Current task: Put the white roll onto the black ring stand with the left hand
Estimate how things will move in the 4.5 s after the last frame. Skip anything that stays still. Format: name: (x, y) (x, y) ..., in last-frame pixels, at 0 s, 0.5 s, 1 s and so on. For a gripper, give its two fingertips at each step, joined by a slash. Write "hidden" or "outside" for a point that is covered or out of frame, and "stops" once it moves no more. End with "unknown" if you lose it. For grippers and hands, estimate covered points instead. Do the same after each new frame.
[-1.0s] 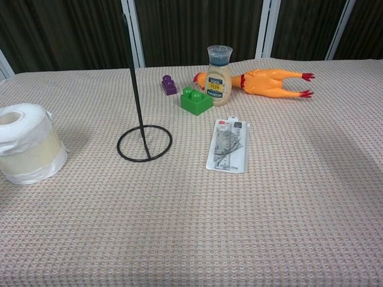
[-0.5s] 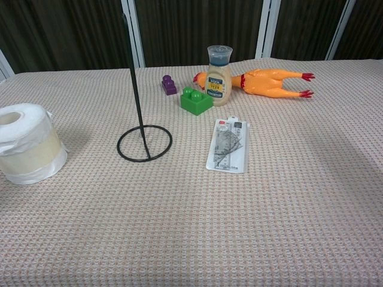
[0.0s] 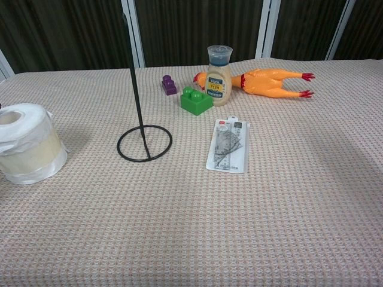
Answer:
white paper roll: (29, 143) (30, 143) (28, 126) (15, 13) (73, 4) (105, 0) (116, 5) (120, 22) (124, 52) (132, 123)
black robot gripper: outside (20, 147)/(14, 101) (15, 122)/(12, 90) outside outside outside outside (116, 1)/(113, 0) (101, 5)/(95, 3) (57, 11)/(47, 14)

